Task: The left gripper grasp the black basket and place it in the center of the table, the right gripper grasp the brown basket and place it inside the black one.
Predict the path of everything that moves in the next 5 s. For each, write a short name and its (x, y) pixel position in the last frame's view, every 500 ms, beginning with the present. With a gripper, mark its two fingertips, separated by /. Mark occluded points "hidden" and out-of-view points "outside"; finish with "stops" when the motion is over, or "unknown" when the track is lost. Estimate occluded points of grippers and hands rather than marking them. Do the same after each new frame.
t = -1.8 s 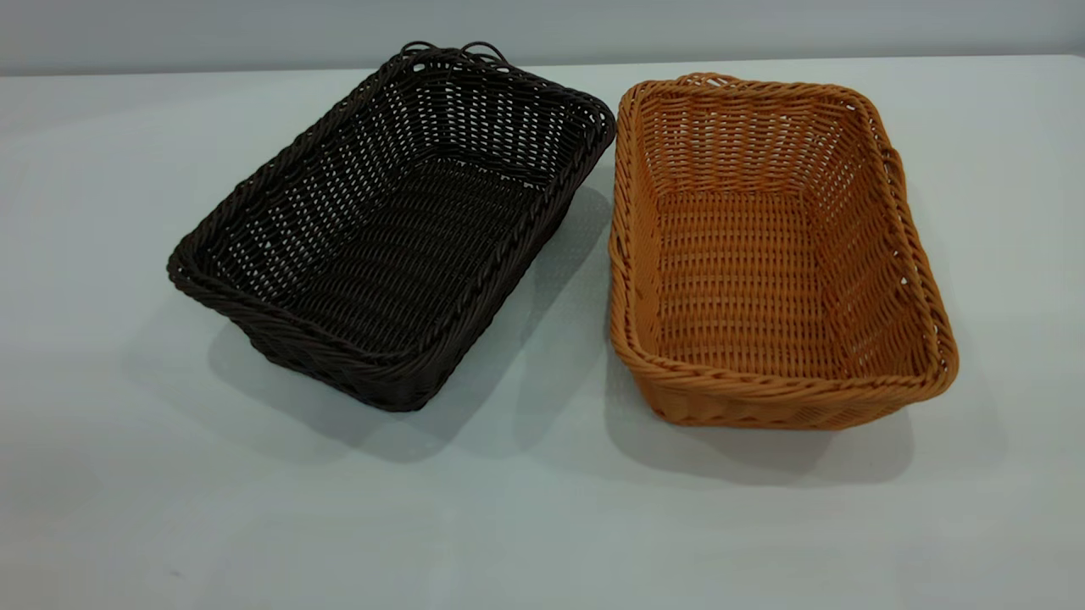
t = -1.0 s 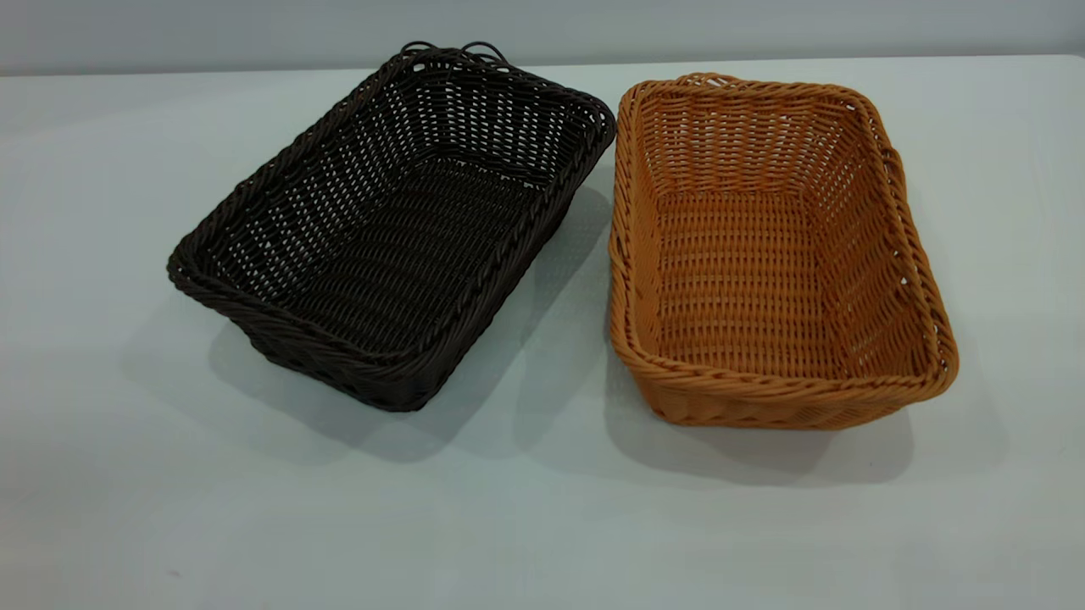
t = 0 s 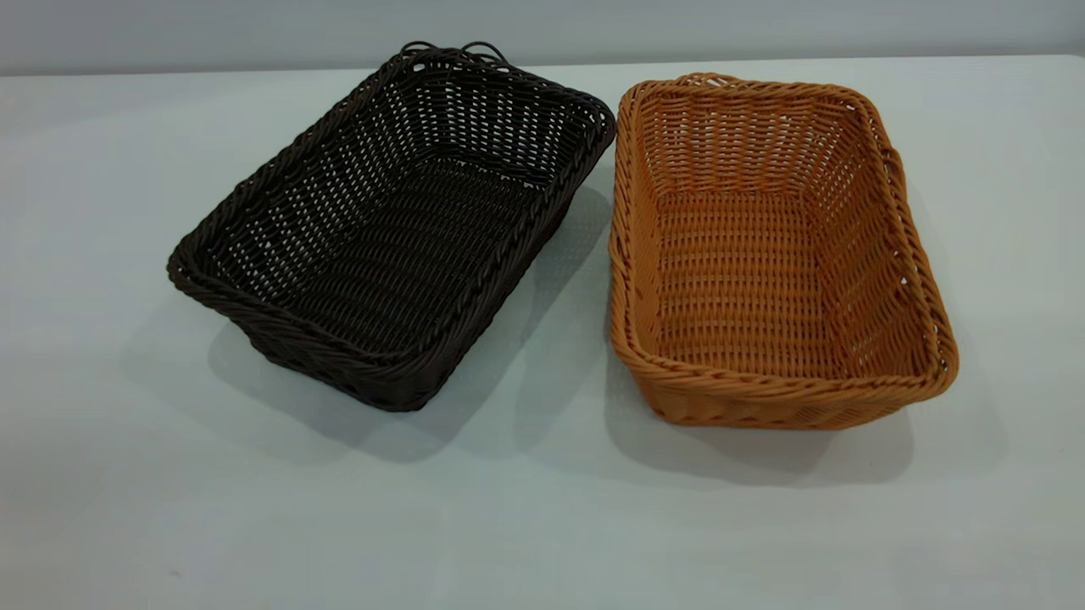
black wicker basket: (395, 229) (395, 229) (395, 229) (395, 229) (395, 229) (393, 227) (380, 204) (354, 160) (328, 159) (389, 187) (533, 250)
brown wicker basket: (775, 252) (775, 252) (775, 252) (775, 252) (775, 252) (775, 252) (773, 249) (768, 239) (732, 203) (901, 28) (914, 8)
robot's left gripper: outside outside outside (92, 16)/(165, 30) (266, 94)/(325, 115) (285, 164)/(337, 183) (316, 168)/(323, 171) (288, 74)/(295, 77) (272, 73)/(279, 76) (348, 75)/(353, 82) (554, 130)/(554, 139)
robot's right gripper: outside outside outside outside (996, 188)/outside (853, 254)/(931, 334) (758, 342)/(825, 420) (741, 358)/(796, 426) (815, 341)/(823, 351) (1013, 101)/(1016, 110) (1047, 37)/(1051, 45)

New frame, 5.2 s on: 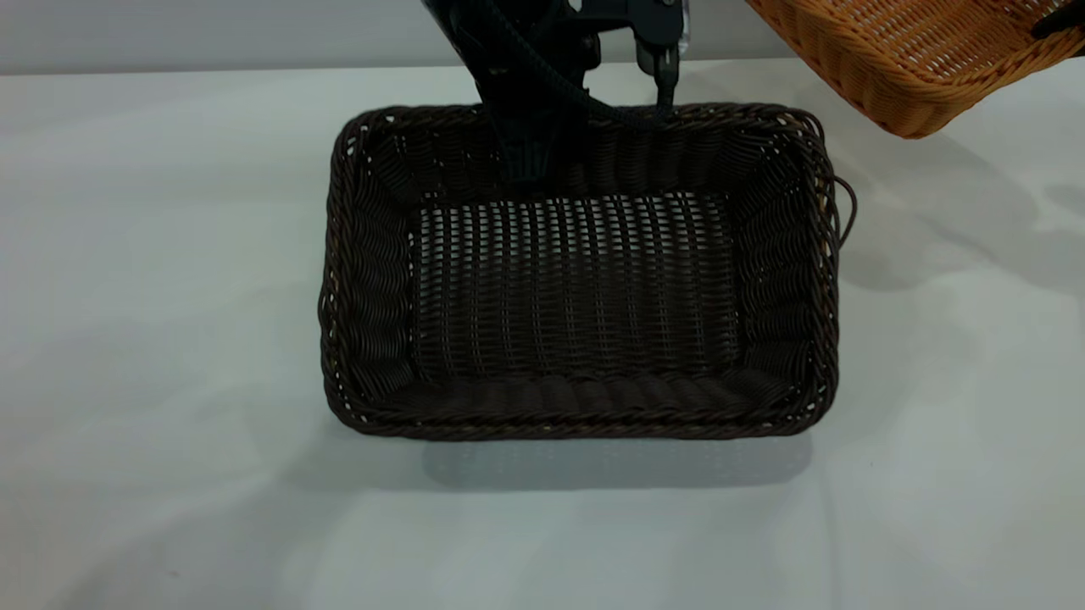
brown wicker basket: (916, 3) (916, 2) (898, 2) (715, 75) (586, 169) (585, 202) (588, 213) stops
robot's left gripper: (578, 156)/(578, 165) (590, 141)/(589, 184) outside/(507, 51) outside outside outside outside outside outside stops
robot's right gripper: (1047, 37)/(1051, 46) (1045, 36)/(1049, 45) (1043, 24)/(1047, 33) (926, 71)/(932, 78) (795, 160)/(804, 164) (798, 206)/(807, 209) (779, 189)/(844, 207) outside outside stops

